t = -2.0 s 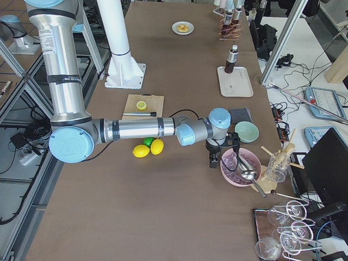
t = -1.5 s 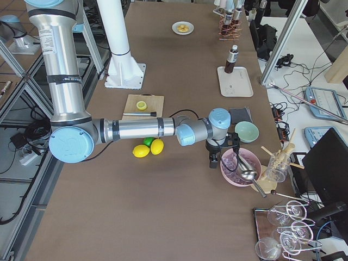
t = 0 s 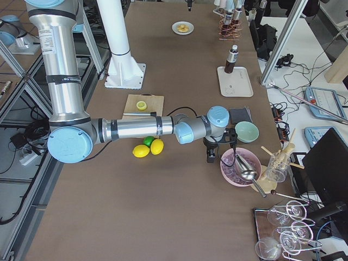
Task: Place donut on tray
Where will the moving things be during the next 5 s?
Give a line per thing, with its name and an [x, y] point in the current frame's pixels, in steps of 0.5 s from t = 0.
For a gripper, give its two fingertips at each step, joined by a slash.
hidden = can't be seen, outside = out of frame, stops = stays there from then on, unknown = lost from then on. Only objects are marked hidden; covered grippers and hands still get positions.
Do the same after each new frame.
white plate with donut: [183, 28] [183, 28] [183, 28] [183, 28] [183, 32] [183, 37] [184, 41] [183, 50] [182, 57] [182, 59] [183, 62]
robot's left gripper: [190, 9]/[189, 12] [188, 17]/[187, 20] [186, 22]/[186, 25] [186, 24]/[186, 24] [186, 26]/[186, 26] [189, 30]/[189, 30] [185, 39]/[185, 39] [186, 46]/[186, 46] [184, 52]/[184, 52] stops
robot's right gripper: [208, 143]/[209, 159] [206, 139]/[207, 155] [203, 139]/[204, 155] [202, 140]/[203, 156] [204, 137]/[205, 153] [205, 120]/[207, 135] [205, 102]/[206, 116] [203, 84]/[203, 98] [195, 73]/[194, 86] [188, 68]/[188, 81] [185, 67]/[184, 79]

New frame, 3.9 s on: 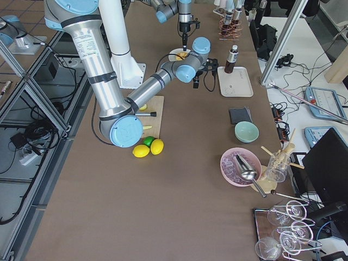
white plate with donut: [182, 56] [182, 59] [183, 61] [183, 63] [184, 64] [185, 64] [189, 65] [203, 69] [216, 72] [227, 76] [234, 78]
robot's left gripper: [184, 51]/[184, 51] [183, 54]/[183, 54] [183, 54]/[183, 54] [183, 54]/[183, 54] [184, 53]/[184, 54] [184, 53]/[184, 53] [184, 51]/[184, 54] [185, 43]/[185, 46] [184, 37]/[185, 40] [186, 33]/[188, 36] [185, 28]/[187, 32]
robot's right gripper: [196, 74]/[196, 88] [190, 68]/[189, 81] [185, 67]/[184, 79] [183, 67]/[183, 78] [182, 71]/[182, 72] [182, 71]/[182, 72] [181, 71]/[181, 72] [184, 74]/[184, 75] [202, 77]/[202, 78] [219, 82]/[218, 83] [223, 83]/[223, 83]

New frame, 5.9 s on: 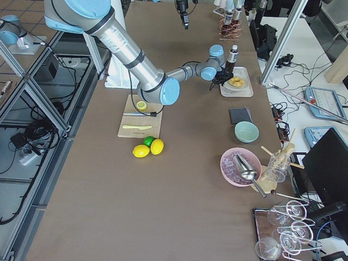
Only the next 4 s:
robot's left gripper: [184, 26]/[186, 30] [184, 26]/[186, 30] [185, 24]/[187, 29] [192, 14]/[191, 21] [197, 6]/[195, 12] outside/[193, 2] outside outside outside
robot's right gripper: [223, 85]/[223, 86] [227, 84]/[222, 87] [227, 84]/[218, 92] [221, 97]/[215, 109] [211, 112]/[208, 126] [207, 130]/[207, 146] [205, 142]/[207, 160] [205, 142]/[208, 160] [200, 147]/[203, 165]

